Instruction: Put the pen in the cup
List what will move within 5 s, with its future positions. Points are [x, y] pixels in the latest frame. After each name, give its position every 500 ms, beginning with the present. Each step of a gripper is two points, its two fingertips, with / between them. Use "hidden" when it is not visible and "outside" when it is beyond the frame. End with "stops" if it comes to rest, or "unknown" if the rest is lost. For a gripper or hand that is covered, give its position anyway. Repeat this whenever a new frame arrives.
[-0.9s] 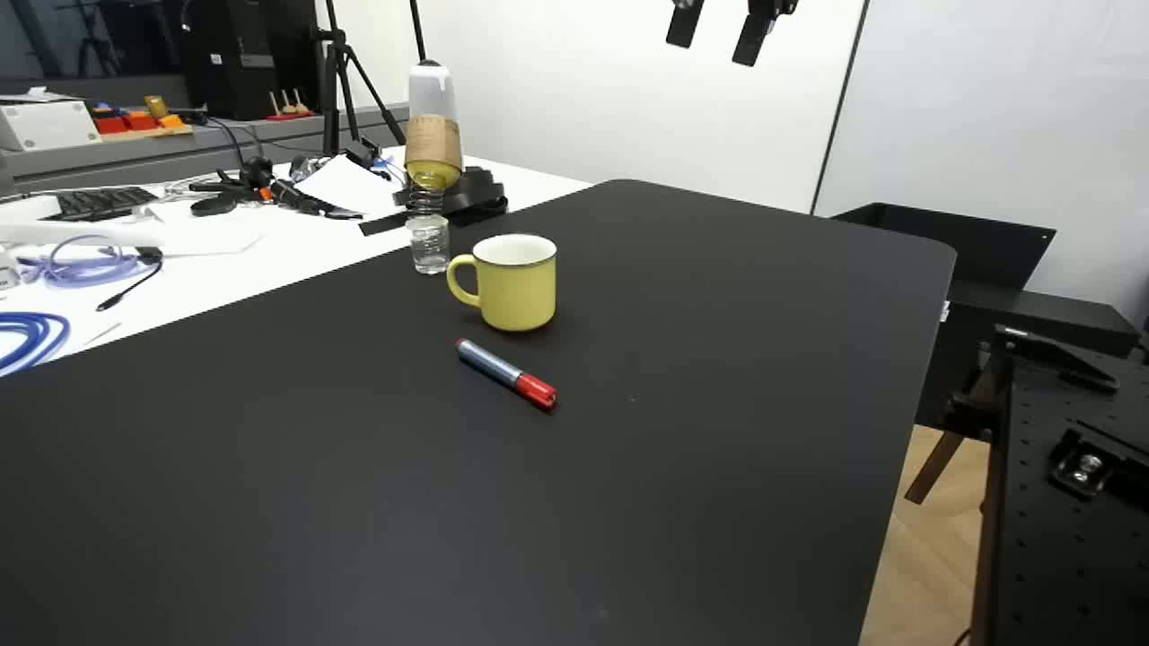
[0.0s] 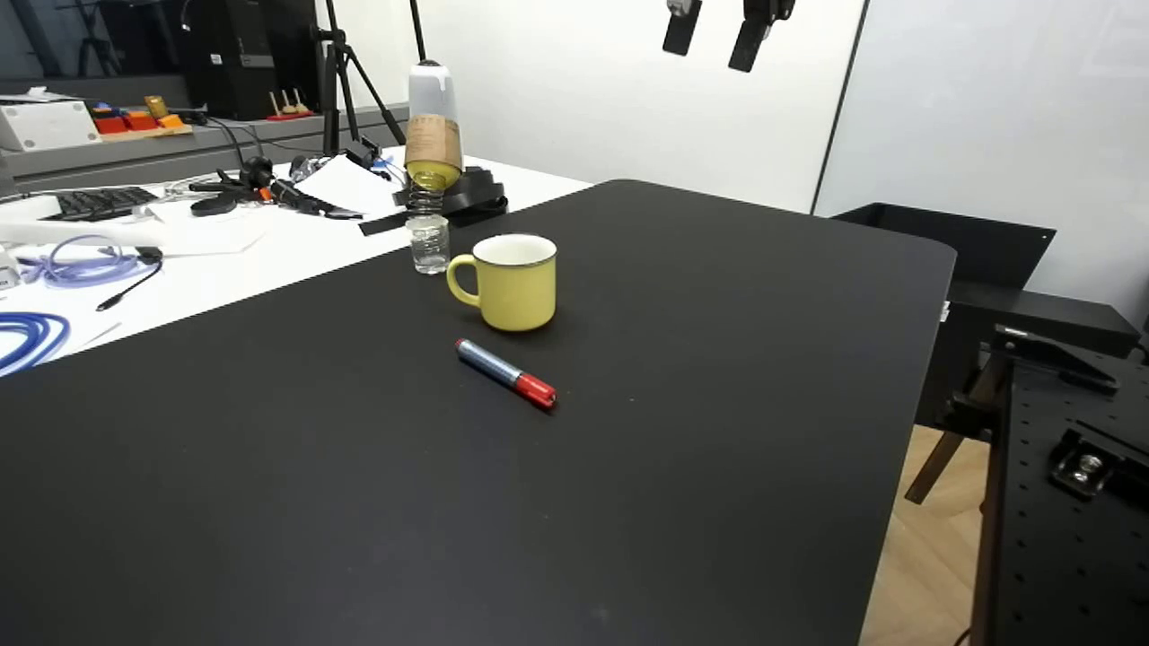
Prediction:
gripper: [736, 69]/[676, 55] [684, 151]/[631, 161] [603, 242]/[549, 269] [566, 301]/[503, 338] [562, 325]/[488, 365] [554, 347]/[471, 381] [549, 357]/[460, 383] [553, 353]/[467, 379] [560, 351]/[478, 377] [564, 369]/[494, 396] [539, 377]/[509, 388]

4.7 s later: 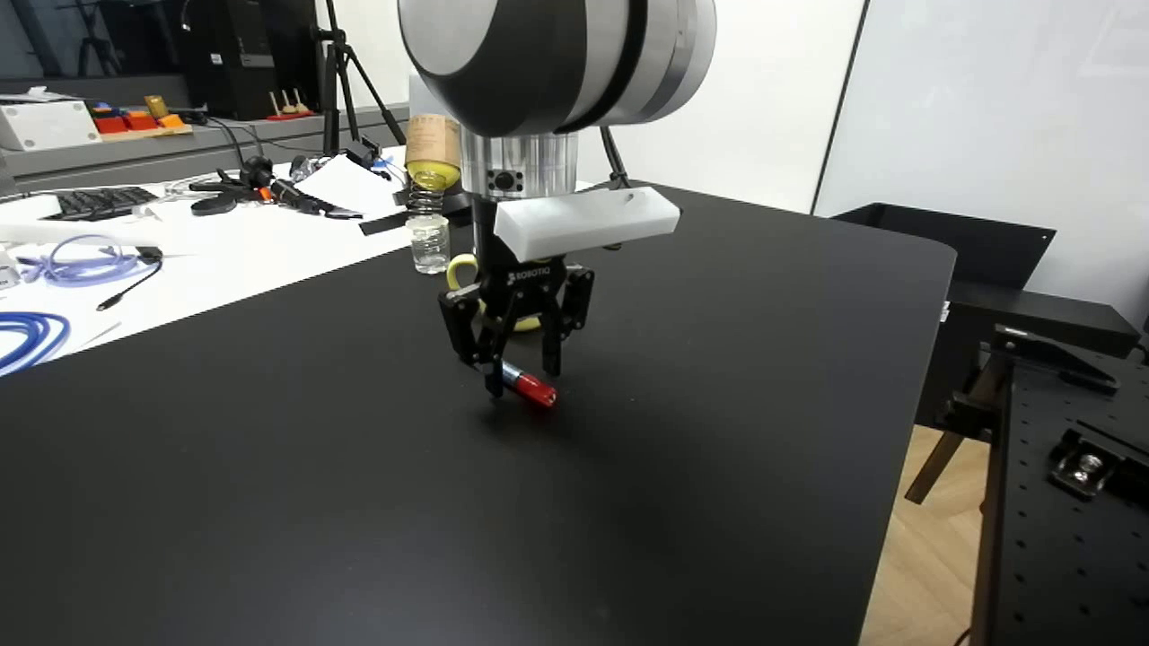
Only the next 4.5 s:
grey marker pen with red cap: [506, 373] [496, 340] [487, 306] [481, 273] [527, 245] [570, 220] [559, 229] [532, 235] [532, 238] [524, 246]
gripper: [550, 372]/[497, 392] [535, 379]/[518, 385] [521, 350]/[504, 356] [496, 282]/[478, 287] [517, 237]/[497, 238] [591, 228]/[572, 230] [577, 239]/[558, 242] [547, 243]/[528, 243] [551, 247]/[533, 246] [540, 255]/[519, 252]

